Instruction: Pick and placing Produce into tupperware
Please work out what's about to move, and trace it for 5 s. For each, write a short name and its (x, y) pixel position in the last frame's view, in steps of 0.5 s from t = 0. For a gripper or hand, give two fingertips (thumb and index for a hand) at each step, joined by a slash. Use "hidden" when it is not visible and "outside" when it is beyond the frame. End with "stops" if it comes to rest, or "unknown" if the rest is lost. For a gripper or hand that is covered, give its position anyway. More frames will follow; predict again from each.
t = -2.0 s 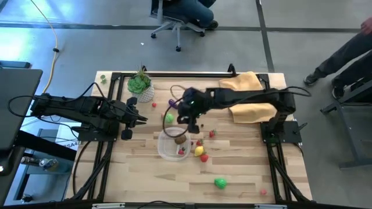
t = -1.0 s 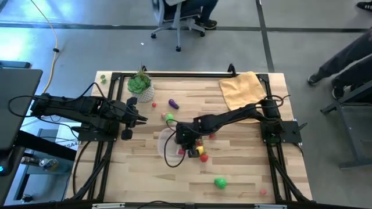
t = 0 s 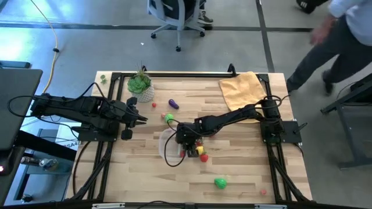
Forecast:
human hand: (312, 36)/(313, 44) (326, 85)/(332, 94) (355, 169)/(360, 176) outside outside outside outside outside outside outside outside
robot's right gripper: (183, 149)/(182, 144) (184, 146)/(183, 140) (206, 127)/(210, 122) (211, 130)/(216, 127) (206, 130)/(212, 129) (208, 134)/(214, 134) (205, 132)/(211, 133) (209, 134)/(215, 136) (207, 132)/(214, 134) stops

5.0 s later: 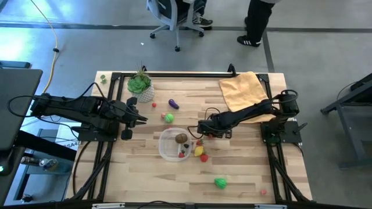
strawberry with green leaves: (211, 135) (209, 133) (199, 125) (187, 126) hidden hidden hidden hidden (181, 148) stops
robot's right gripper: (207, 133)/(212, 134) (205, 132)/(210, 133) (196, 128)/(200, 127) (181, 131)/(183, 127) (177, 142)/(178, 137) (179, 152)/(180, 146) (180, 152)/(180, 145) (177, 150)/(179, 143) (189, 149)/(193, 142) (216, 176)/(220, 169) (222, 185)/(228, 177)

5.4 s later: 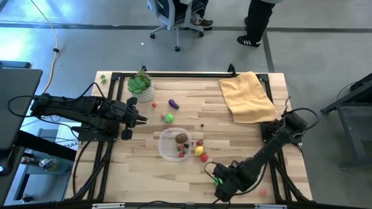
green toy vegetable: (220, 183) (220, 182) (219, 181) (219, 180) (218, 180) (218, 180) (206, 177) (177, 142) (169, 140) (170, 142) (172, 143)
robot's right gripper: (220, 189)/(226, 179) (219, 189)/(225, 179) (220, 186)/(225, 177) (220, 184)/(224, 174) (220, 183)/(224, 175) (219, 184)/(223, 176) (205, 181)/(208, 171) (176, 147)/(179, 139) (169, 145)/(171, 137) (172, 148)/(174, 140) (173, 148)/(174, 140)

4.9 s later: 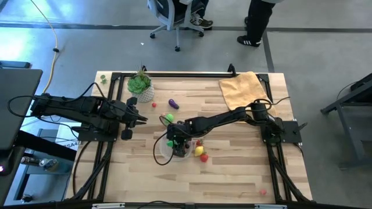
robot's right gripper: (173, 148)/(174, 140) (172, 148)/(173, 140) (171, 148)/(173, 138) (177, 143)/(180, 132) (208, 153)/(214, 144) (248, 183)/(258, 177) (254, 190)/(263, 186) (261, 196)/(265, 186) (264, 196)/(262, 184) stops

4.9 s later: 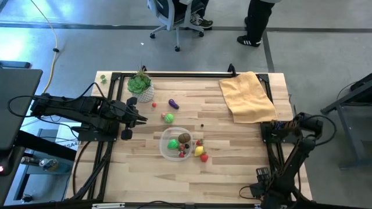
robot's right gripper: (266, 196)/(262, 185) (265, 195)/(262, 186) (263, 193)/(262, 187) (261, 191)/(260, 187) (224, 180)/(224, 176) (182, 131)/(183, 128) (177, 142)/(178, 139) (180, 149)/(181, 145) (179, 147)/(180, 141) (178, 152)/(178, 147) (183, 153)/(183, 147)

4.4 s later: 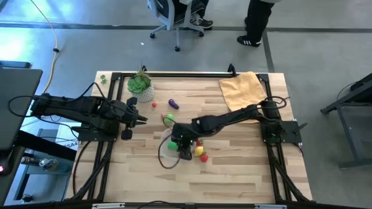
clear plastic container: (176, 144) (176, 144) (177, 145) (180, 151) (182, 155) stops
robot's right gripper: (177, 151)/(177, 145) (182, 152)/(182, 147) (185, 156)/(185, 150) (191, 165)/(190, 159) (185, 160)/(184, 154) (179, 131)/(180, 125) (180, 107)/(183, 102) (176, 99)/(179, 96) (174, 103)/(178, 100) (171, 103)/(176, 98) (170, 106)/(175, 101)

